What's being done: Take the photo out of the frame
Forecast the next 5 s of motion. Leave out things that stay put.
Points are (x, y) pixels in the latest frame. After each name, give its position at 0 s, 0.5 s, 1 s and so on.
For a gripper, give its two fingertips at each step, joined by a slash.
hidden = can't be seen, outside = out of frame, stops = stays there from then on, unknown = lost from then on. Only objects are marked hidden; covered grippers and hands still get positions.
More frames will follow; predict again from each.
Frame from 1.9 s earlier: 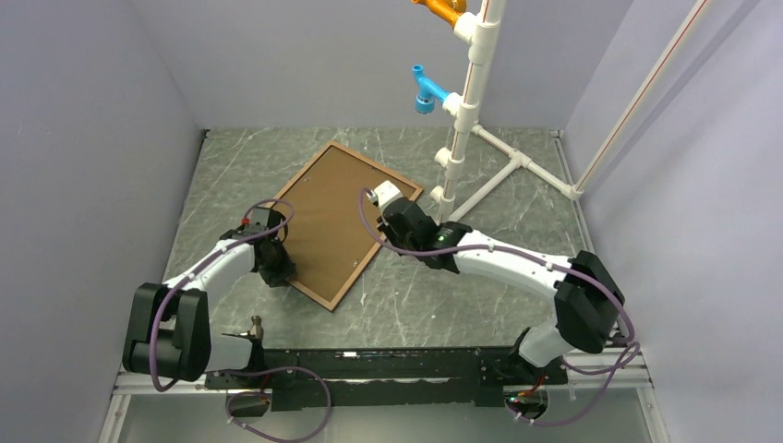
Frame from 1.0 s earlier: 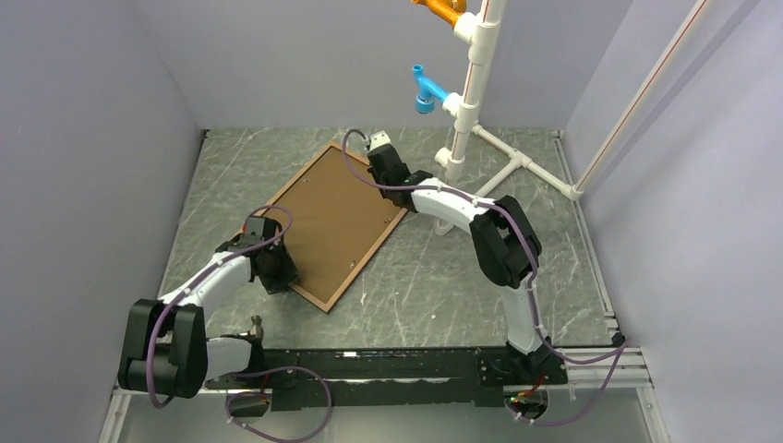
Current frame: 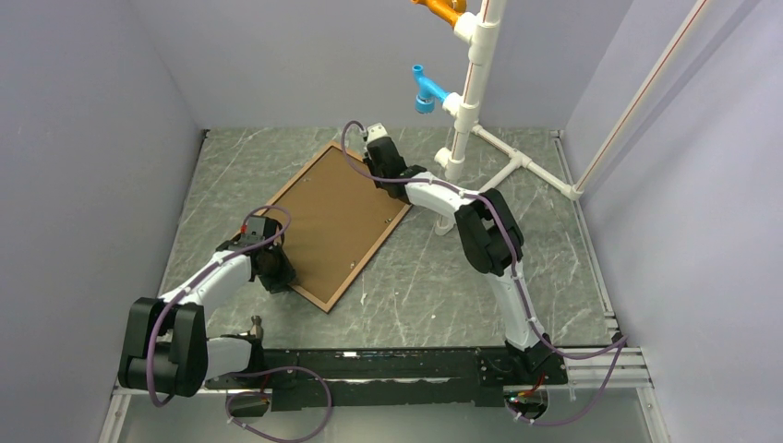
robot's right gripper: (380, 175)/(384, 173) (376, 172)/(380, 170) (374, 169)/(379, 168) (368, 168)/(372, 167) (366, 170)/(370, 169) (363, 180)/(367, 178) (387, 232)/(392, 229) (439, 277)/(443, 277) (448, 283)/(455, 284) (445, 290)/(465, 293) (367, 286)/(396, 264)

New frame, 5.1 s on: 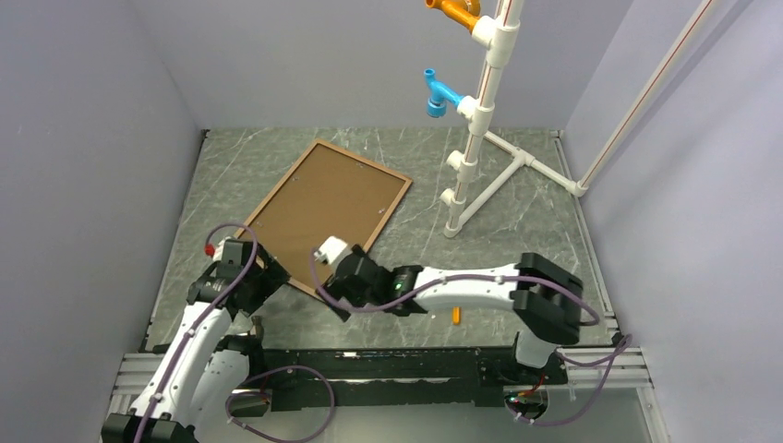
blue picture frame: (322, 219) (322, 219) (322, 219) (321, 218) (319, 213) (318, 211) (315, 207) (309, 206) (306, 210) stops
brown backing board: (322, 219) (322, 219) (322, 219) (321, 218) (319, 213) (318, 211) (315, 207) (309, 206) (306, 210) stops
robot's left gripper: (262, 301)/(286, 277) (264, 303)/(284, 278) (273, 303)/(290, 277) (282, 300)/(298, 273) (291, 289)/(303, 265) (294, 275)/(301, 259) (297, 268)/(299, 262) (281, 255)/(284, 249) (280, 261)/(283, 254) (279, 261)/(283, 254) (276, 254)/(280, 248)
robot's right gripper: (334, 302)/(357, 274) (318, 305)/(328, 286) (320, 303)/(328, 288) (321, 296)/(321, 295) (320, 285)/(321, 284) (319, 285)/(320, 283) (318, 281)/(320, 278) (330, 266)/(353, 231) (364, 271)/(376, 235) (346, 256)/(355, 224) (339, 243)/(342, 230)

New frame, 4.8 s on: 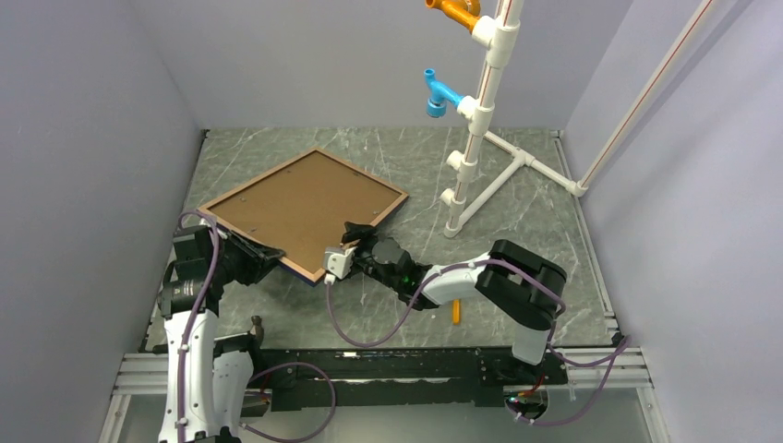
blue picture frame: (306, 212) (301, 205) (301, 184) (310, 149) (321, 160) (321, 193) (318, 205) (320, 217) (318, 220) (318, 220) (347, 223)
brown backing board: (306, 212) (301, 204) (300, 197) hidden hidden hidden hidden hidden hidden hidden hidden
photo with white borders: hidden hidden hidden (309, 150) (319, 163) (319, 196) (318, 207) (320, 218) (318, 220) (318, 220) (347, 223)
robot's left gripper: (279, 259)/(282, 252) (265, 253)/(280, 229) (207, 226)/(236, 202) (203, 236)/(233, 211) (208, 241)/(238, 216) (222, 246)/(250, 223) (233, 252)/(261, 230) (250, 233)/(276, 212) (234, 212)/(258, 191) (244, 221)/(264, 199) (280, 240)/(291, 214)
robot's right gripper: (339, 245)/(344, 224) (338, 237)/(339, 228) (338, 222)/(342, 213) (333, 182)/(339, 176) (354, 161)/(358, 160) (360, 198)/(362, 200) (362, 202)/(366, 205) (372, 210)/(393, 214) (358, 255)/(389, 247) (364, 262)/(395, 251) (389, 242)/(421, 236)

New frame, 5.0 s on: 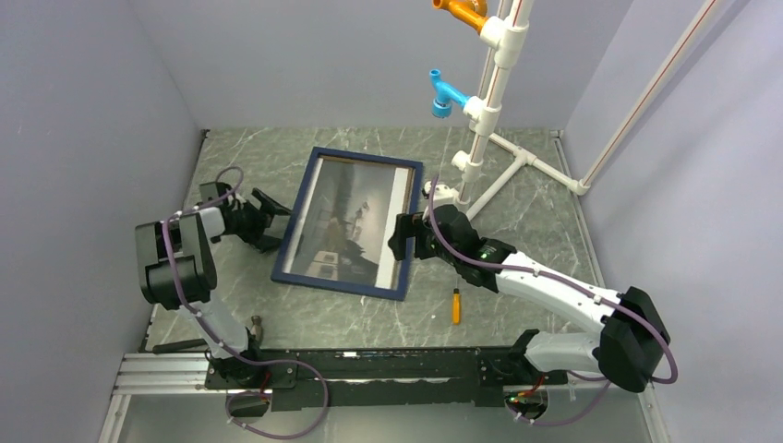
blue picture frame: (350, 223) (377, 218) (377, 218) (376, 218) (376, 218) (361, 215) (327, 207) (285, 206) (254, 201) (243, 207) (241, 210)
photo with white borders: (350, 223) (372, 220) stops
robot's left gripper: (285, 241)/(296, 215) (310, 249)/(323, 223) (302, 261)/(329, 246) (290, 260)/(318, 249) (289, 264)/(317, 253) (289, 264)/(318, 253) (280, 254)/(309, 243) (266, 260)/(297, 249) (255, 265)/(287, 256) (250, 270)/(284, 261) (250, 270)/(284, 260)
robot's right gripper: (390, 242)/(423, 235) (398, 253)/(431, 245) (426, 255)/(456, 253) (436, 264)/(454, 262) (439, 262)/(446, 261) (439, 261)/(446, 260) (408, 228)/(415, 226) (341, 232)/(348, 230) (319, 230)/(326, 228) (307, 242)/(314, 240) (298, 267)/(318, 262)

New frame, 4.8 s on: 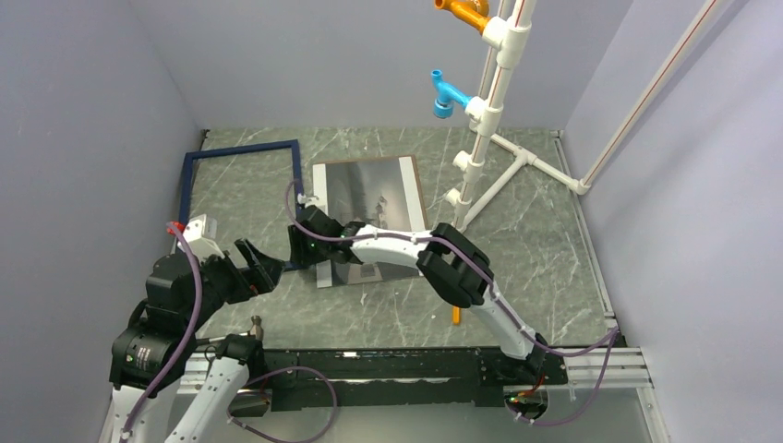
robot's left gripper: (250, 270)/(283, 261) (275, 272)/(306, 263) (321, 280)/(347, 269) (315, 279)/(343, 269) (314, 283)/(341, 273) (318, 278)/(345, 268) (320, 276)/(345, 266) (320, 278)/(338, 270) (314, 278)/(341, 265) (319, 280)/(346, 268) (321, 279)/(347, 267)
robot's right gripper: (292, 260)/(308, 257) (333, 251)/(362, 240) (414, 262)/(439, 262) (382, 264)/(398, 259) (383, 267)/(394, 264) (384, 271)/(395, 268) (381, 270)/(392, 267) (373, 272)/(390, 265) stops

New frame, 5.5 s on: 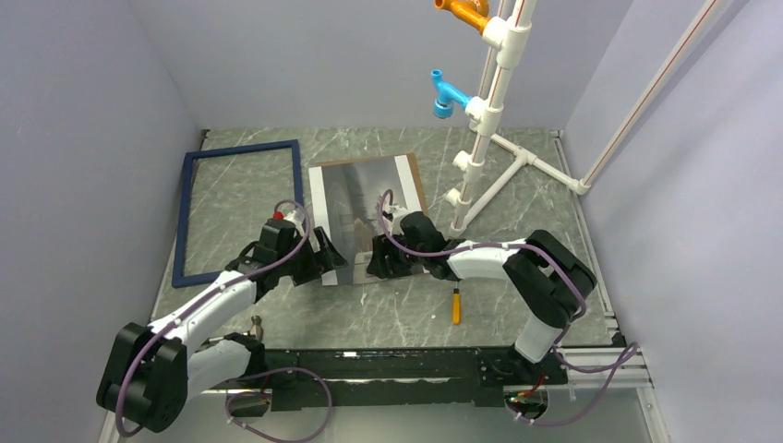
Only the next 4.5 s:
robot's left gripper: (322, 274)/(346, 262) (324, 271)/(349, 259) (327, 269)/(350, 258) (321, 264)/(346, 251) (309, 225)/(335, 211) (311, 215)/(337, 201) (316, 213)/(340, 199) (316, 208)/(340, 193) stops
robot's right gripper: (367, 271)/(384, 263) (366, 271)/(383, 263) (366, 271)/(382, 263) (363, 272)/(381, 264) (374, 265)/(393, 259) (383, 254)/(402, 249) (381, 253)/(400, 248) stops

